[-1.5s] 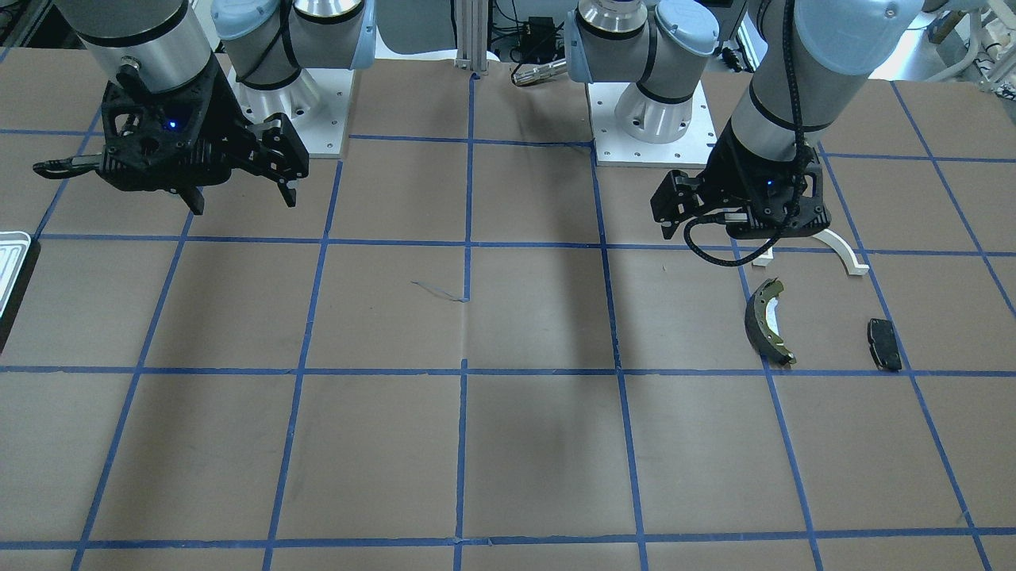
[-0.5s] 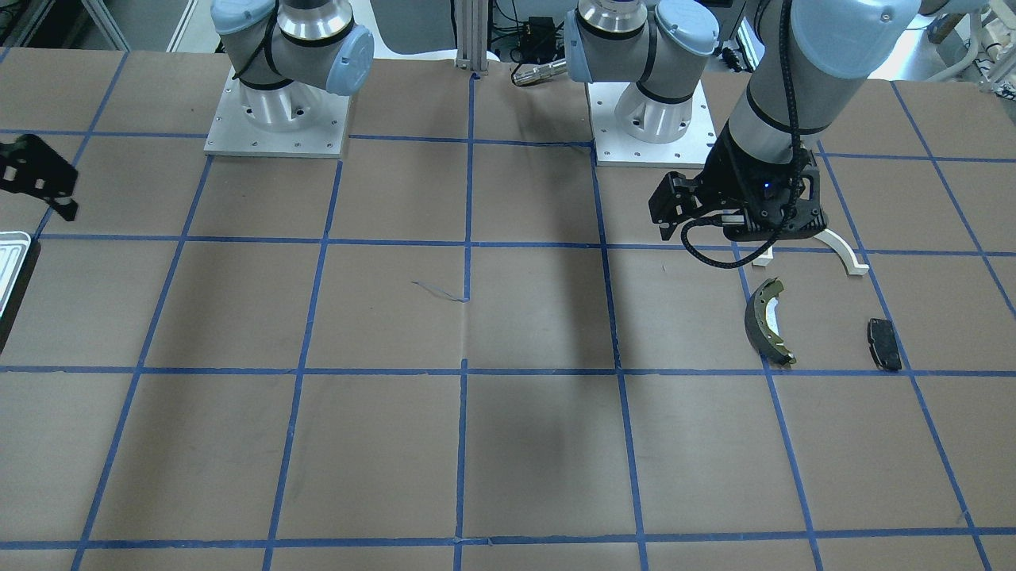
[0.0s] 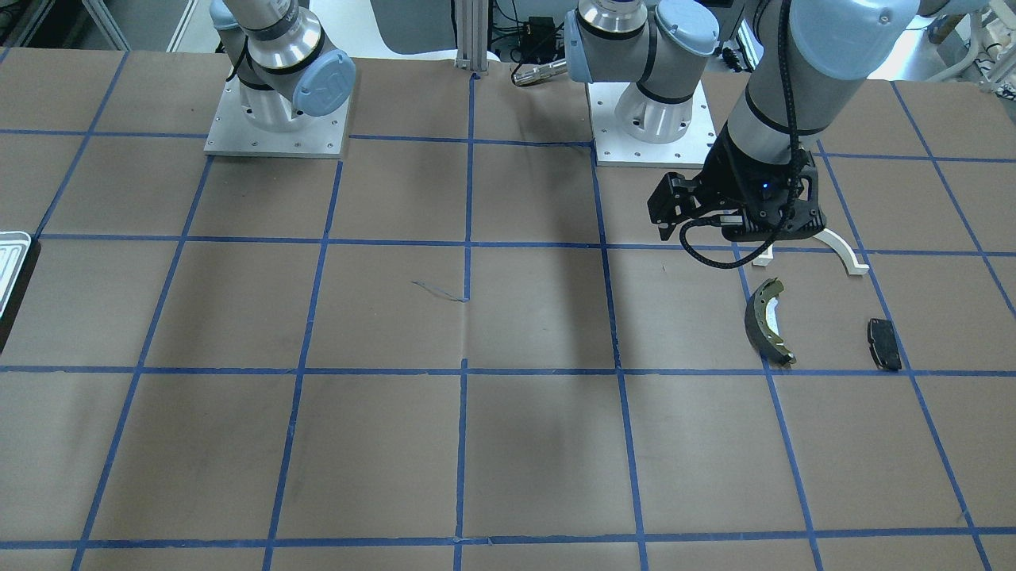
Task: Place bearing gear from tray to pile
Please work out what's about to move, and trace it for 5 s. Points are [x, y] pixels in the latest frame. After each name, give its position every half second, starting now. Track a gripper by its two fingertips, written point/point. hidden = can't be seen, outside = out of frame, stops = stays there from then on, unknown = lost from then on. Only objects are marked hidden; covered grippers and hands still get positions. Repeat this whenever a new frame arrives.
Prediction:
robot's right gripper: outside outside outside outside outside outside outside outside outside outside [201, 376]/[182, 376]

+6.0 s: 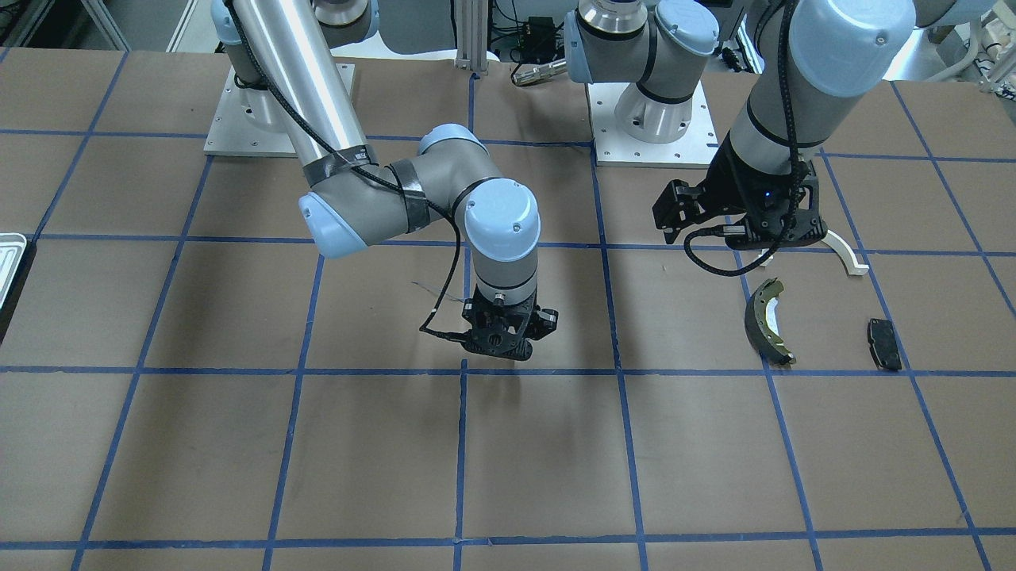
robot's left gripper: [740, 236]/[672, 241] [739, 254]/[671, 259] [690, 292]/[622, 296] [597, 336]/[534, 337] [555, 351]/[498, 348] [547, 351]/[495, 347] [540, 351]/[504, 349] [531, 351]/[514, 350] [564, 359]/[549, 359] [680, 361]/[664, 362] [797, 333]/[782, 334]
robot's right gripper: [517, 342]/[503, 340] [491, 360]/[439, 358] [300, 384]/[231, 402] [88, 341]/[13, 375] outside outside outside outside outside outside outside

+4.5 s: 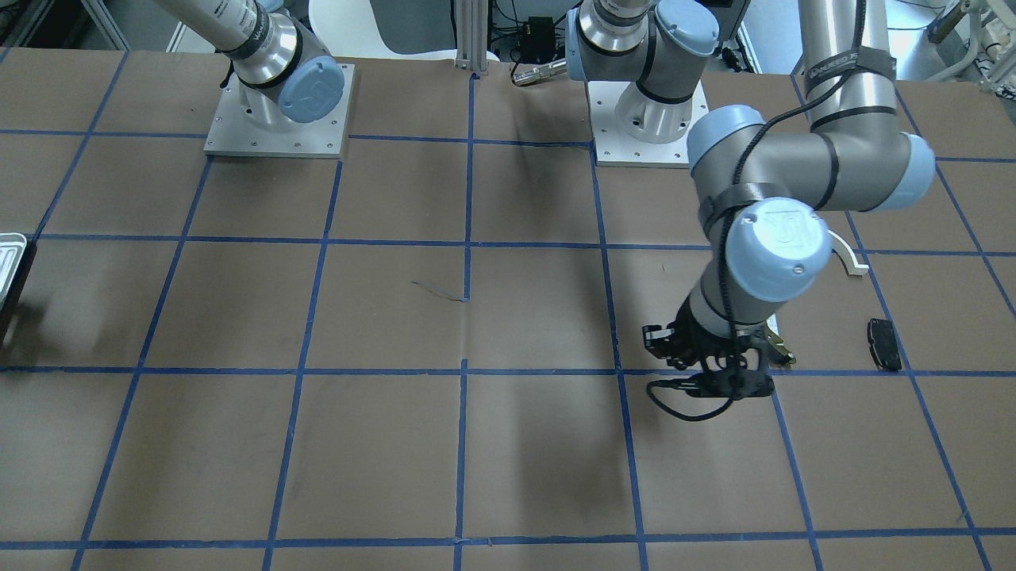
robot's left gripper: [684, 361]/[668, 361] [800, 331]/[785, 332] [834, 307]/[820, 308] [813, 311]/[800, 312] [809, 312]/[796, 313] [810, 312]/[793, 314] [838, 314]/[790, 319] [855, 318]/[798, 326] [759, 329]/[699, 334] [644, 334]/[583, 328] [573, 333]/[517, 327]
robot's right gripper: outside outside outside [14, 331]/outside [215, 361]/[199, 371] [399, 332]/[384, 337] [505, 311]/[491, 314] [528, 318]/[496, 322] [367, 372]/[301, 368] [161, 346]/[85, 338] [228, 254]/[149, 245]

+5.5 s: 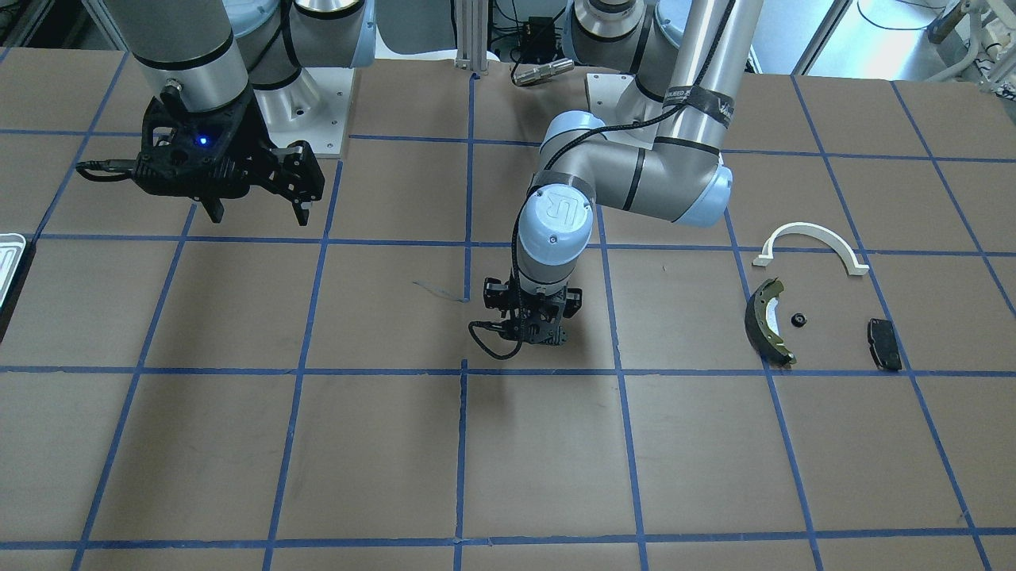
robot's left gripper: [550, 318]/[504, 313] [541, 314]/[510, 310] [540, 314]/[511, 311] [535, 315]/[517, 313] [542, 324]/[529, 323] [627, 346]/[612, 345] [794, 344]/[779, 342] [870, 323]/[856, 322] [849, 316]/[837, 315] [823, 313]/[812, 312] [816, 311]/[804, 310]
robot's right gripper: [301, 221]/[222, 218] [292, 206]/[209, 206] [292, 191]/[209, 196] [292, 183]/[209, 193] [294, 187]/[211, 195] [292, 186]/[209, 188] stops

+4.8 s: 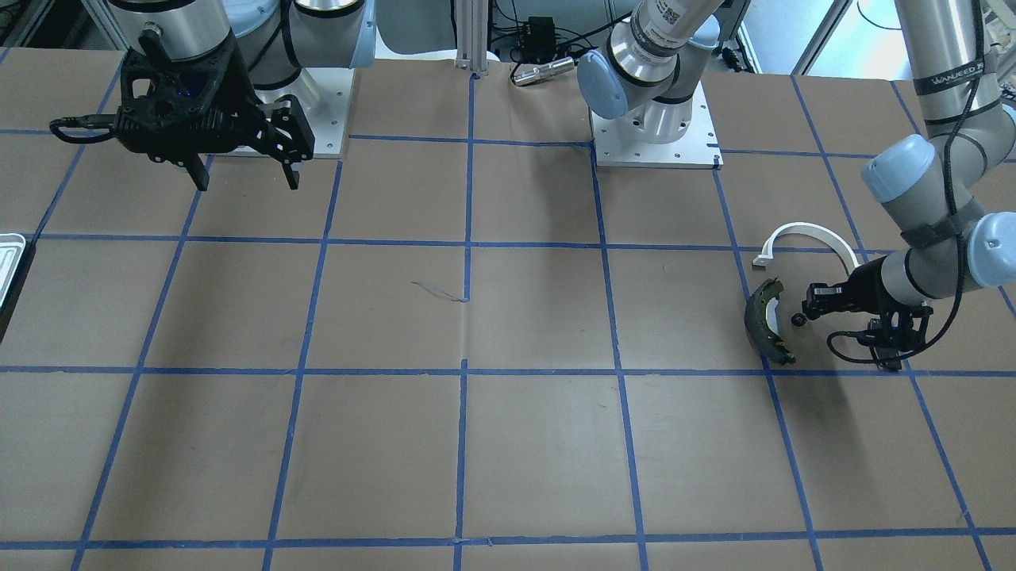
robot's left gripper: [816, 310]/[805, 309] [818, 314]/[807, 313] [825, 315]/[812, 313] [829, 317]/[811, 315] [844, 314]/[812, 312] [882, 300]/[821, 298] [817, 278]/[742, 275] [751, 249]/[674, 242] [747, 221]/[670, 213] stops
robot's right gripper: [293, 185]/[210, 186] [293, 185]/[210, 186] [293, 185]/[210, 186] [293, 184]/[210, 186] [293, 184]/[210, 186] [293, 185]/[210, 186] [290, 185]/[207, 186] [279, 187]/[195, 187] [278, 187]/[195, 189] [274, 187]/[189, 187] [272, 183]/[187, 183]

